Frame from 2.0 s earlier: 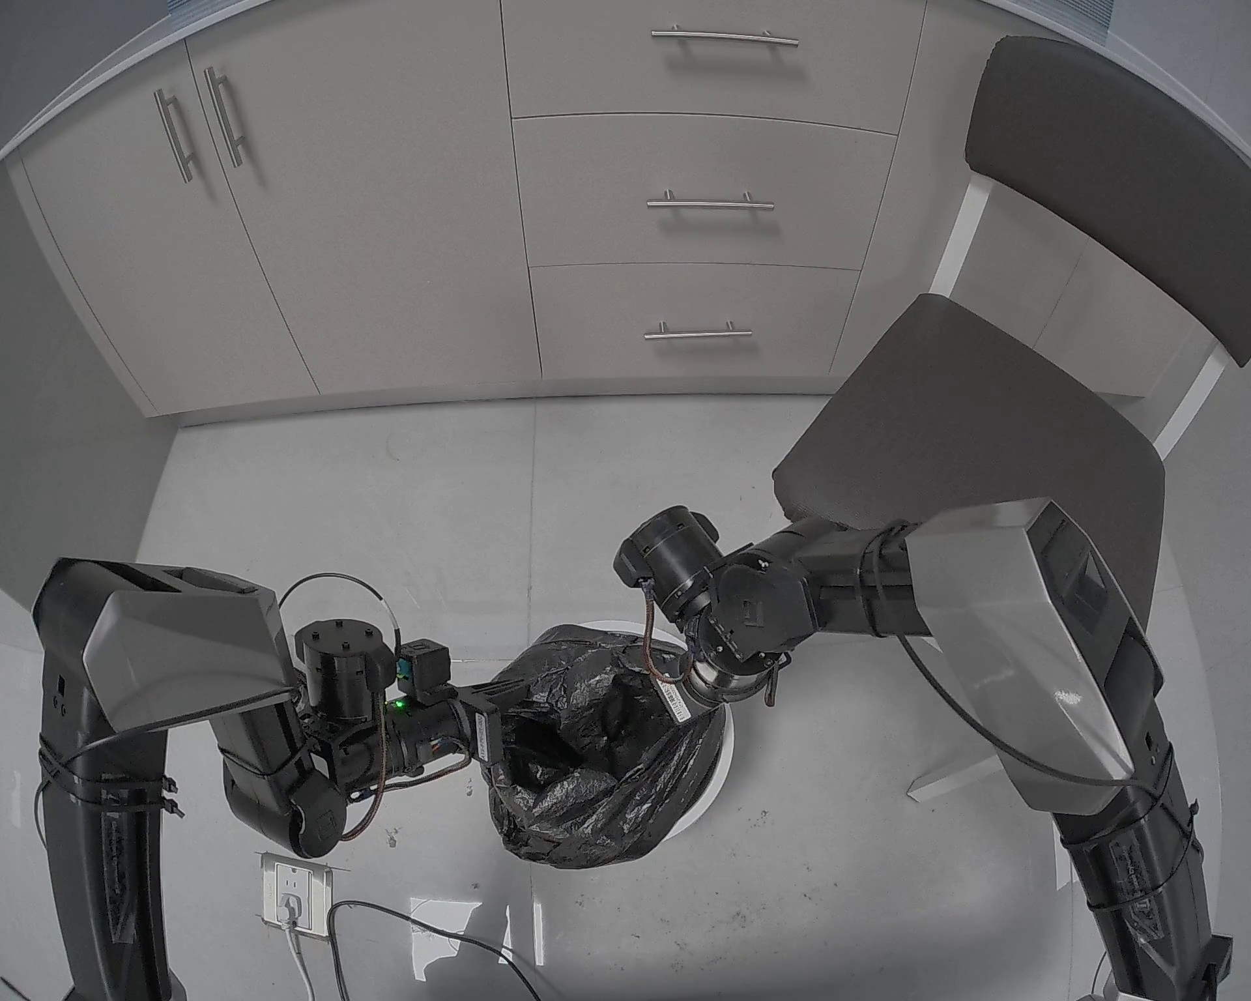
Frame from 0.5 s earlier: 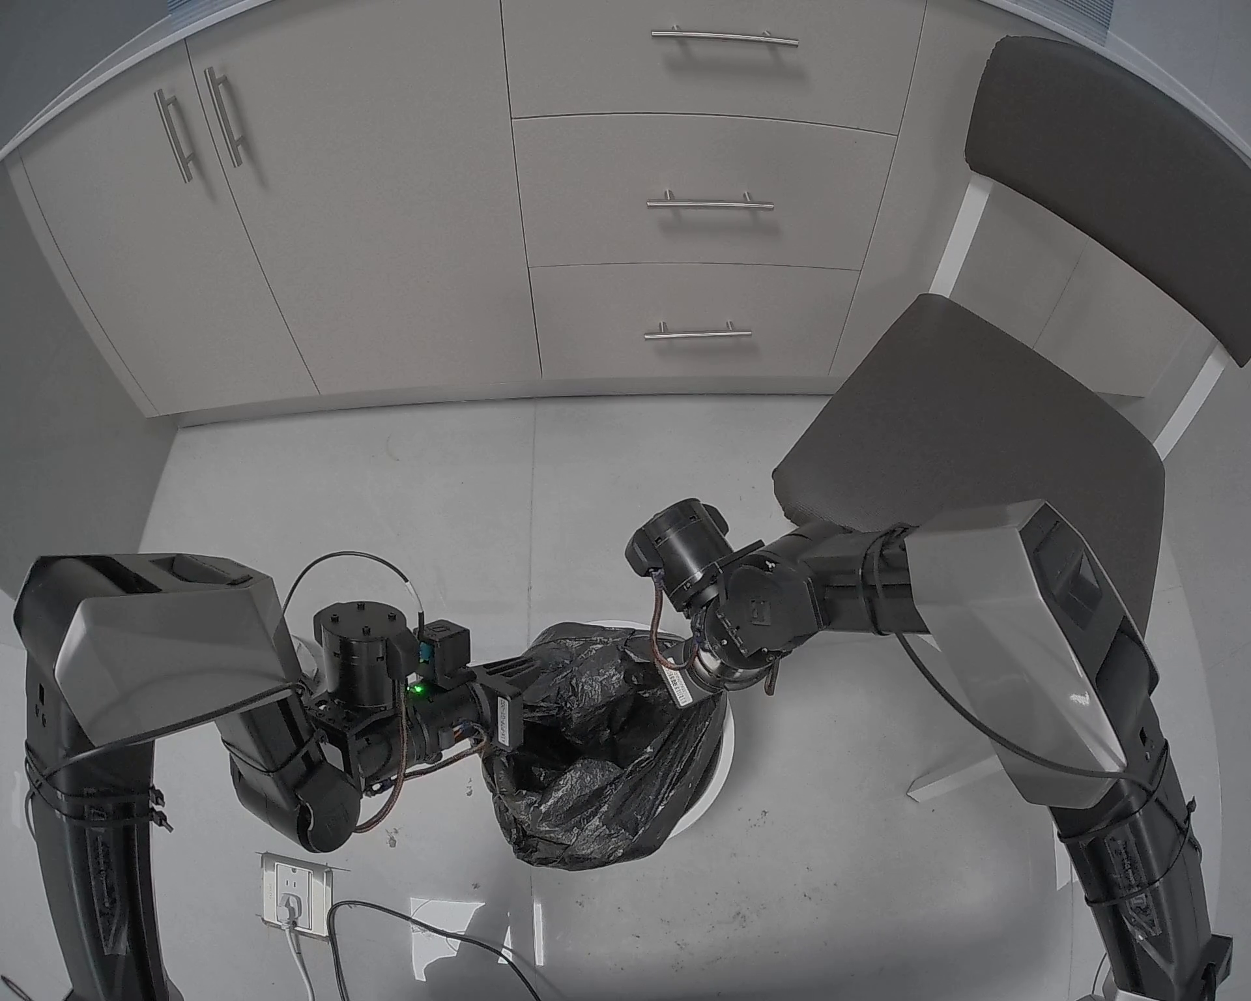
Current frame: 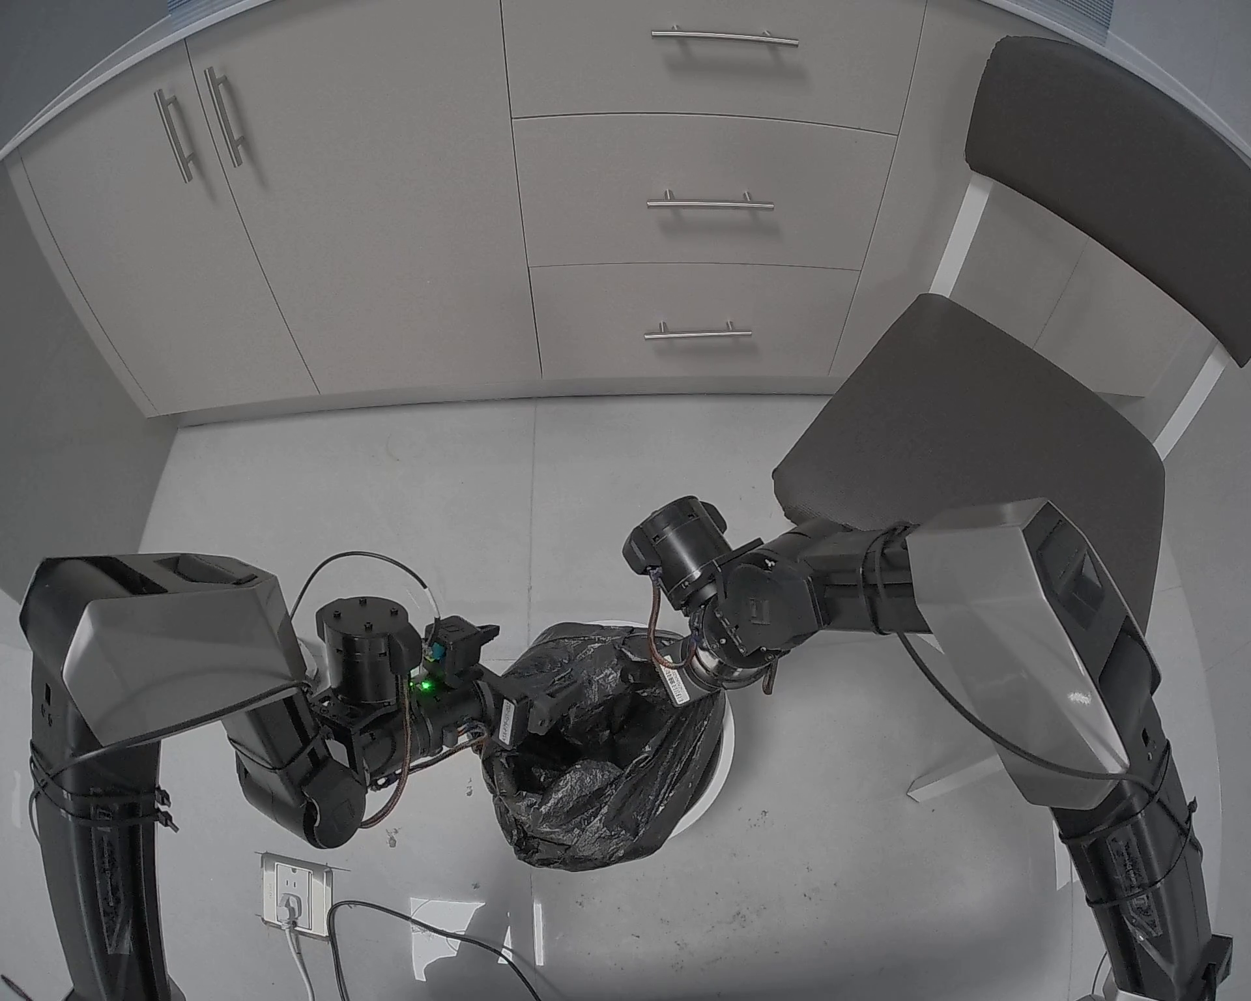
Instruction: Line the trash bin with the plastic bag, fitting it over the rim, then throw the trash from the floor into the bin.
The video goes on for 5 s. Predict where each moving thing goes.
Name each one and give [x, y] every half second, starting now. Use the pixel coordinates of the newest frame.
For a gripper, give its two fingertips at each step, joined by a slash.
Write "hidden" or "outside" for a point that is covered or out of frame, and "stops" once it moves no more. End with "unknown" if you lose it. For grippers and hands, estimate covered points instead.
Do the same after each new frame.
robot's left gripper: [498, 630]/[579, 678] [532, 635]/[606, 694] [511, 610]/[587, 662] [489, 574]/[573, 610] [492, 579]/[575, 614] [492, 585]/[575, 620] [493, 587]/[575, 622] [493, 589]/[576, 621] [506, 593]/[590, 626] [521, 594]/[606, 628] [521, 593]/[606, 626]
robot's right gripper: [707, 663]/[711, 661] [711, 648]/[716, 646] [717, 633]/[721, 632] [719, 639]/[723, 638] [734, 640]/[739, 638] [703, 665]/[789, 631] [717, 678]/[800, 647] [727, 669]/[810, 641] [701, 677]/[794, 645] [669, 768]/[757, 724] [670, 788]/[756, 740]

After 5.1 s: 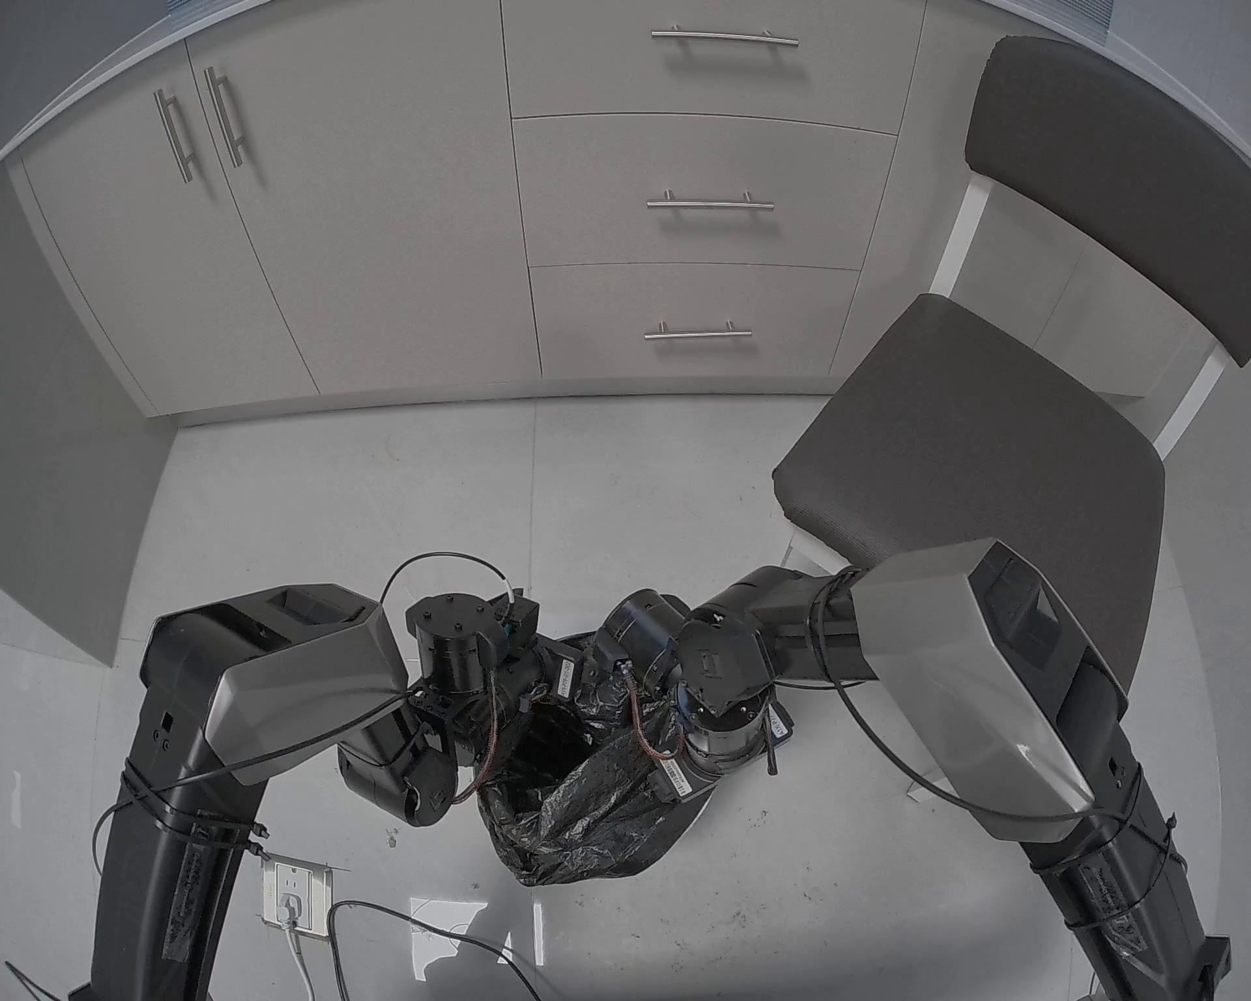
black plastic bag: [602, 755] [608, 757] [608, 753] [608, 753] [608, 753] [608, 753] [620, 762] [628, 767] [628, 766] [622, 761] [615, 750]
white trash bin: [600, 749] [602, 751] [606, 751] [606, 751] [606, 751] [606, 751] [618, 759] [625, 764] [625, 764] [621, 759] [615, 750]
robot's right gripper: [678, 790]/[764, 740] [701, 808]/[785, 753] [718, 826]/[799, 766] [695, 824]/[776, 767] [610, 805]/[709, 755] [582, 796]/[671, 753] [637, 853]/[721, 799] [638, 867]/[722, 810] [648, 885]/[733, 828] stops

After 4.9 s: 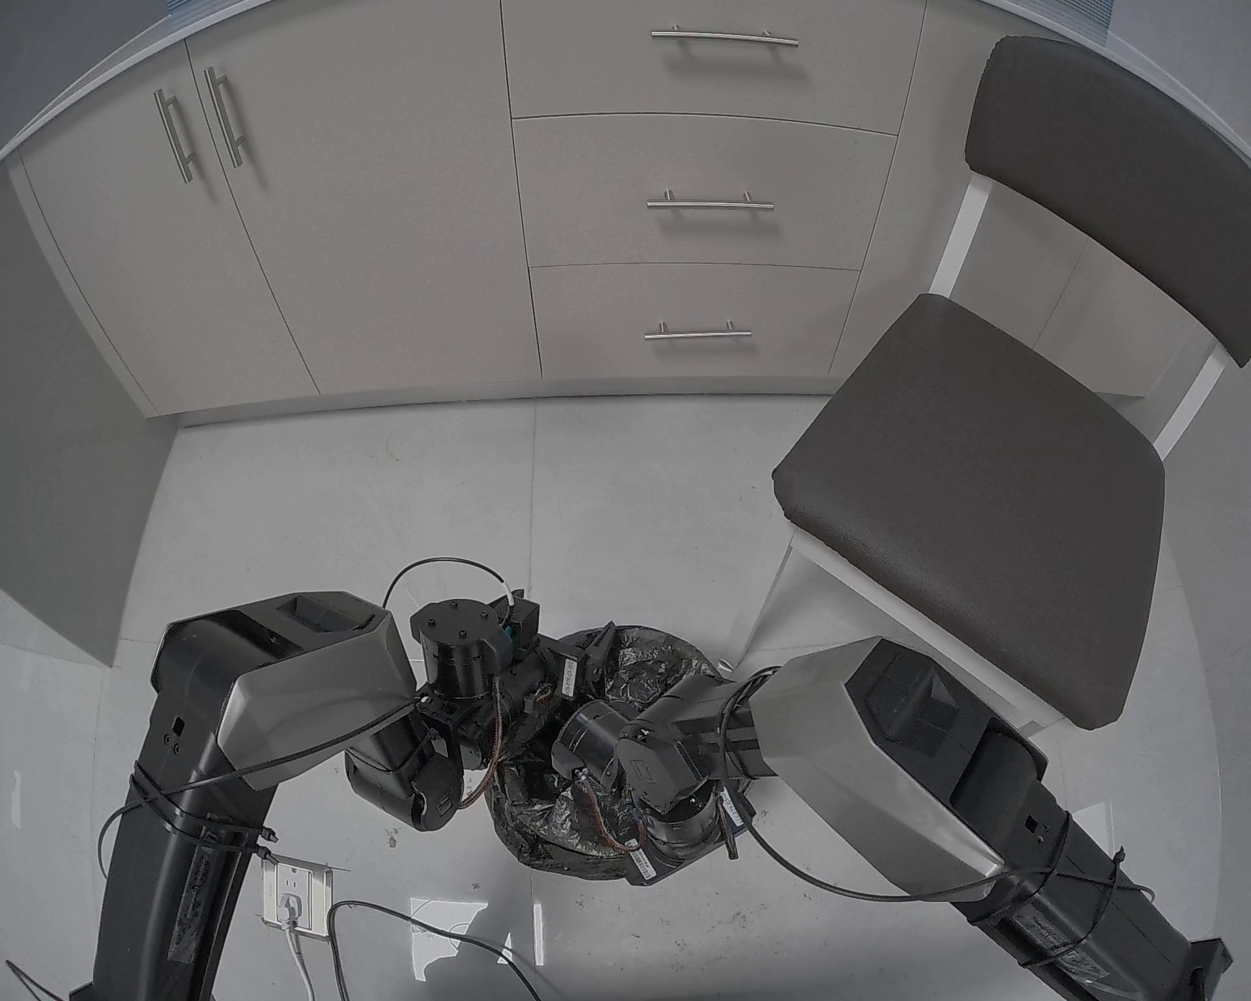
black plastic bag: [616, 753] [612, 741] [604, 731] [600, 729] [598, 731] [597, 730] [593, 726] [590, 721] stops
white trash bin: [616, 753] [612, 741] [604, 731] [600, 729] [598, 731] [597, 730] [593, 726] [590, 721] stops
robot's left gripper: [524, 594]/[609, 623] [523, 595]/[609, 624] [524, 595]/[610, 625] [523, 600]/[608, 630] [525, 601]/[610, 632] [516, 596]/[598, 628] [495, 590]/[575, 620] [488, 589]/[570, 617] [488, 547]/[579, 575] [440, 506]/[544, 529] [215, 510]/[298, 508]
robot's right gripper: [649, 874]/[731, 828] [614, 843]/[705, 794] [540, 789]/[638, 741] [530, 755]/[615, 708] [572, 772]/[652, 726] [576, 772]/[656, 728] [586, 780]/[663, 736] [581, 785]/[658, 739] [543, 751]/[629, 696] [621, 744]/[721, 675] [864, 701]/[985, 674]

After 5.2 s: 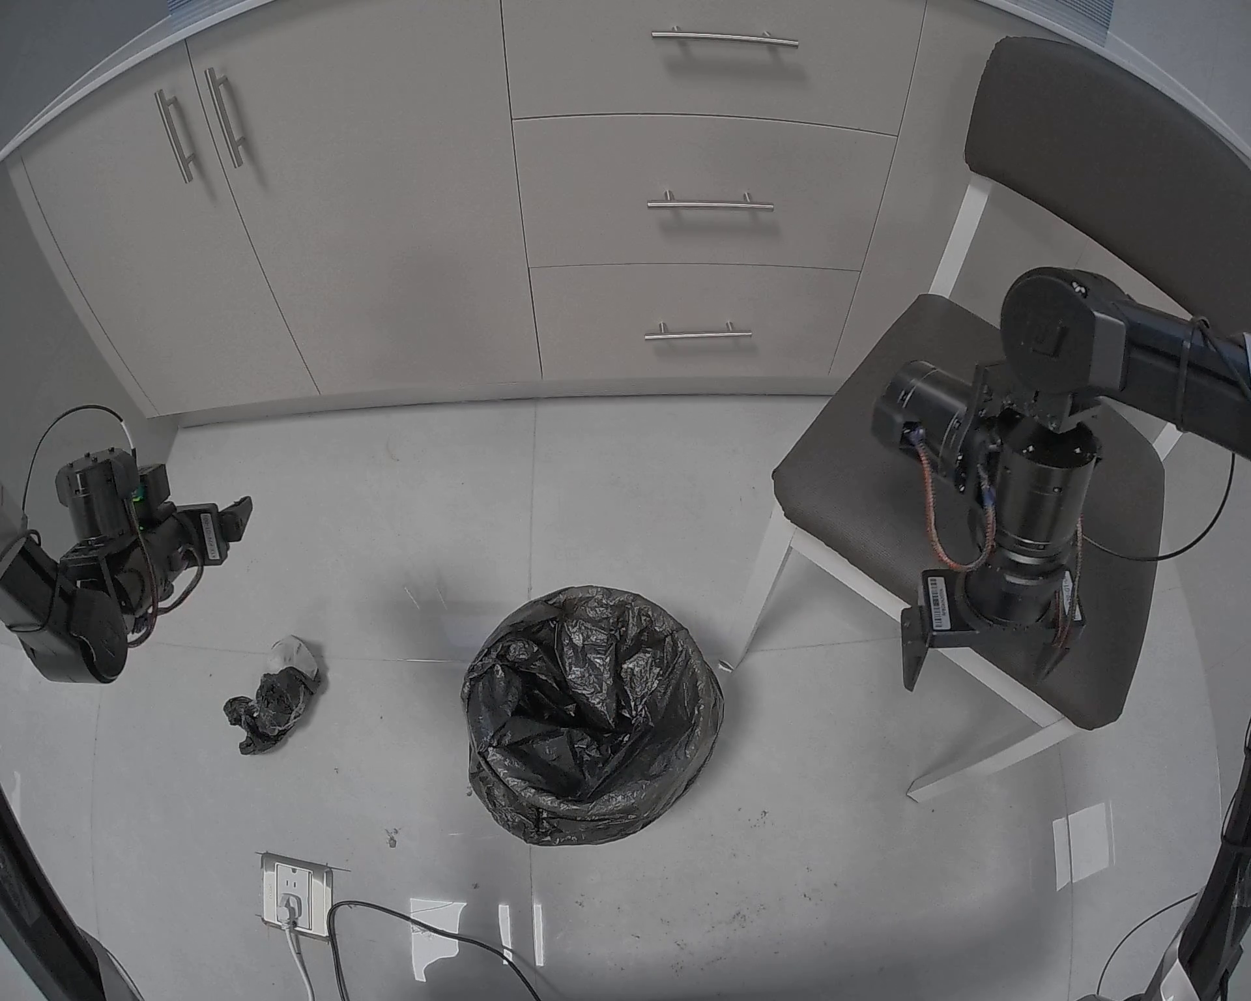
crumpled black and white trash: [278, 696] [278, 696] [278, 696] [278, 696] [278, 693] [278, 689] [278, 686] [279, 686] [281, 680] [283, 678] [287, 669]
robot's left gripper: [171, 506]/[246, 500] [166, 486]/[232, 476] [189, 561]/[248, 552] [255, 767]/[311, 755] [266, 791]/[323, 783] [251, 710]/[310, 711] [254, 727]/[312, 732] [256, 739]/[313, 745] [249, 719]/[306, 727] [275, 729]/[282, 730] [261, 714]/[265, 714]
robot's right gripper: [914, 681]/[1033, 674] [941, 664]/[1054, 669] [932, 661]/[1042, 665] [921, 663]/[1029, 669] [917, 656]/[1025, 666] [913, 653]/[1021, 663] [915, 648]/[1023, 659] [915, 643]/[1022, 655] [912, 641]/[1020, 654] [911, 637]/[1019, 650] [903, 632]/[1016, 645]

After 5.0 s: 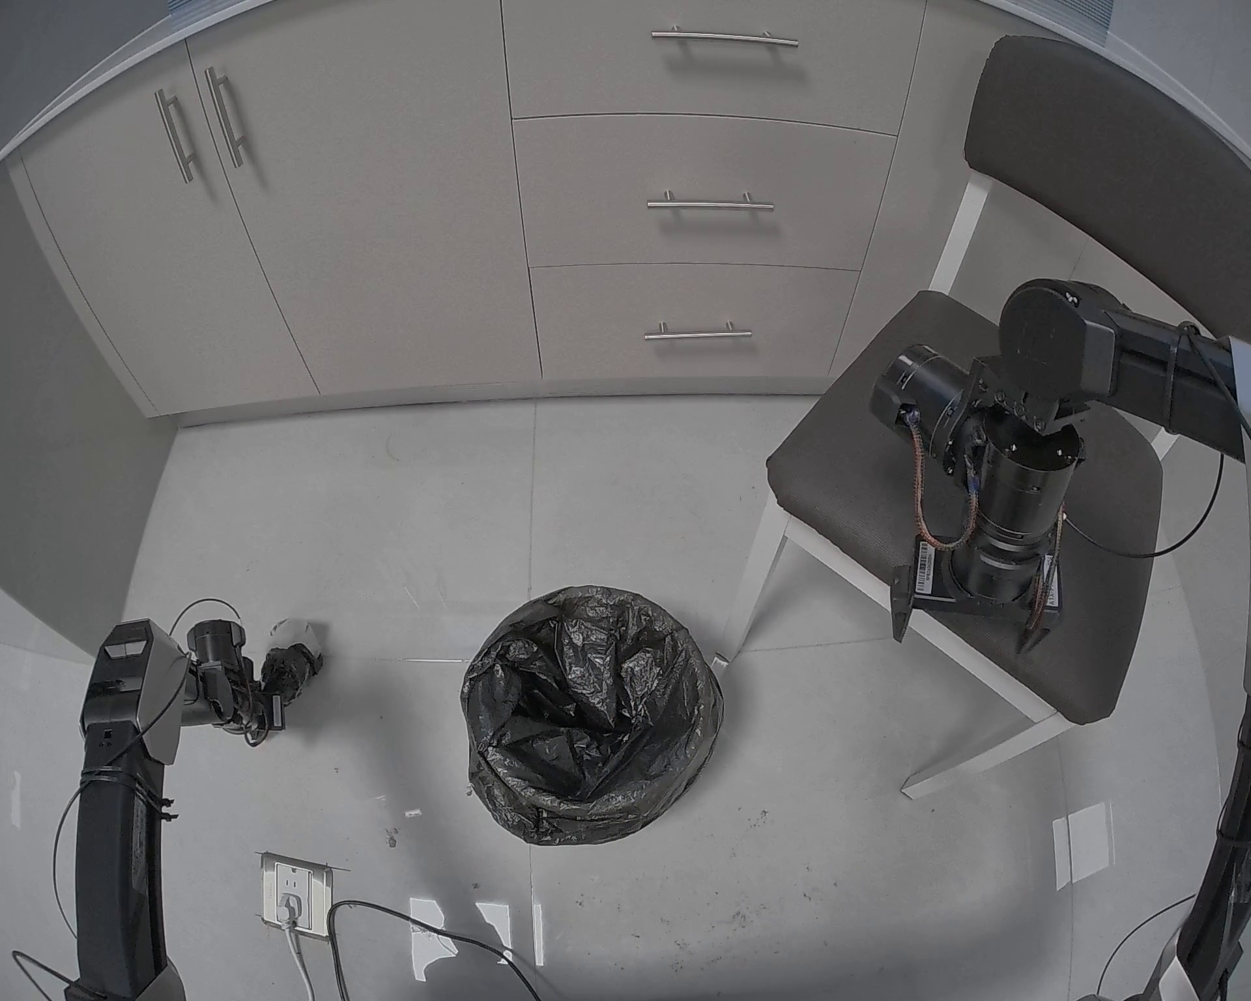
crumpled black and white trash: [287, 669] [248, 641] [225, 602] [349, 600] [473, 598] [563, 661] [586, 692] [590, 712] [604, 718] stops
robot's left gripper: [261, 714]/[265, 714] [241, 686]/[243, 683] [243, 621]/[245, 617] [345, 590]/[348, 585] [497, 626]/[502, 621] [589, 684]/[594, 679] [608, 709]/[613, 704] [593, 734]/[630, 705] [542, 725]/[633, 650] [579, 718]/[610, 708] [616, 732]/[620, 730]
robot's right gripper: [903, 632]/[1016, 645] [898, 623]/[1017, 631] [943, 614]/[1070, 621] [1009, 612]/[1136, 622] [1032, 609]/[1157, 620] [1027, 613]/[1153, 623] [1027, 612]/[1153, 624] [1026, 613]/[1153, 625] [1027, 611]/[1153, 626] [1017, 619]/[1144, 630] [1016, 620]/[1143, 629]

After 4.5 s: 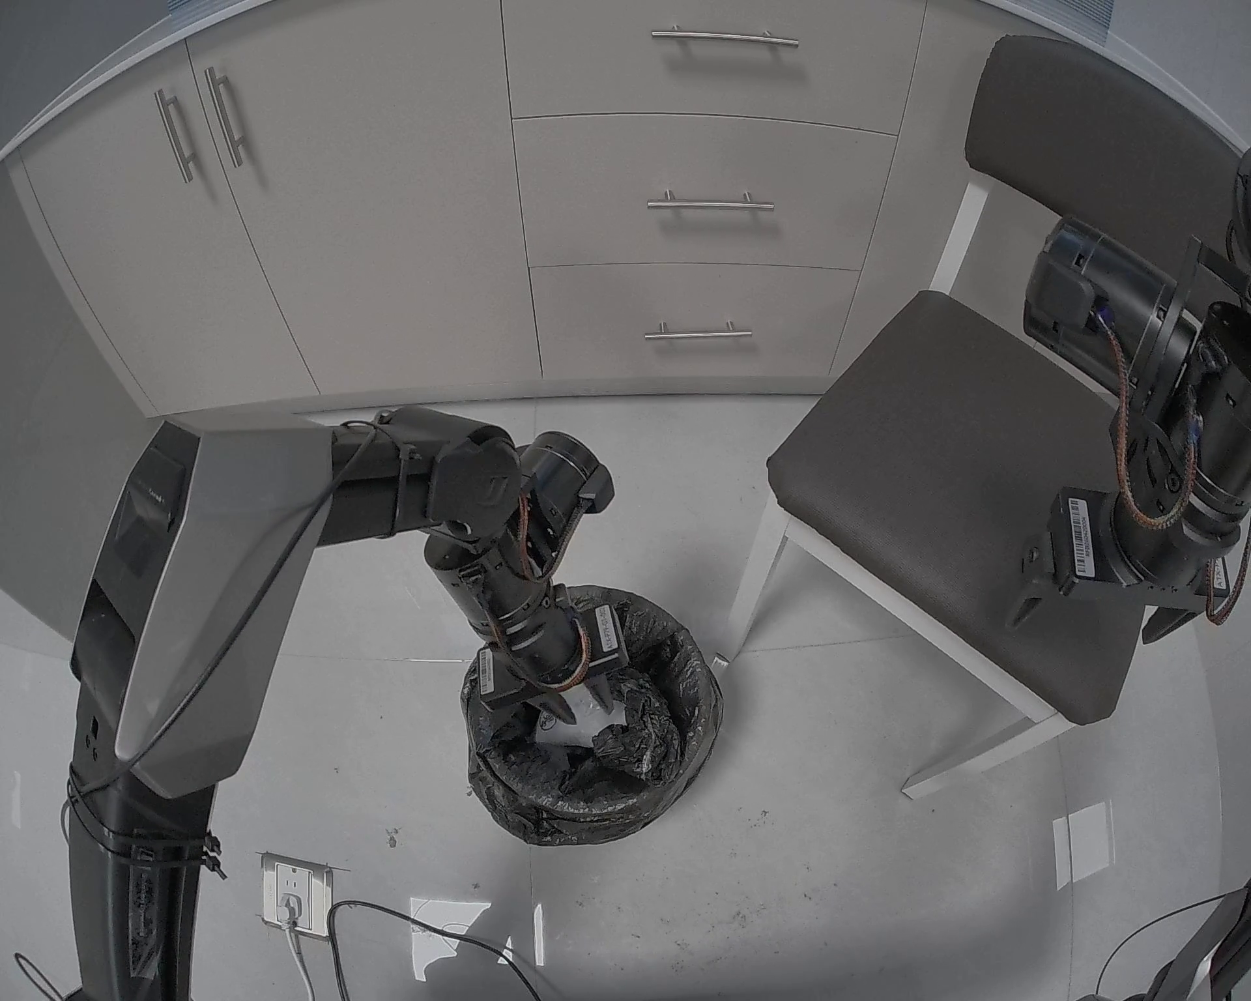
robot's left gripper: [579, 718]/[610, 708] [616, 732]/[620, 730] [601, 744]/[605, 743] [596, 757]/[600, 757] [587, 714]/[591, 713] [582, 679]/[586, 679] [607, 693]/[611, 692] [593, 729]/[597, 729] [579, 706]/[583, 706] [554, 629]/[558, 629] [428, 579]/[433, 580]
robot's right gripper: [1017, 619]/[1144, 630] [1016, 620]/[1143, 629] [1003, 602]/[1131, 618] [1010, 591]/[1137, 607] [1017, 586]/[1143, 604] [1015, 588]/[1141, 603] [1002, 601]/[1132, 607] [979, 609]/[1113, 610] [980, 610]/[1114, 611] [998, 601]/[1129, 605] [1052, 601]/[1174, 600]

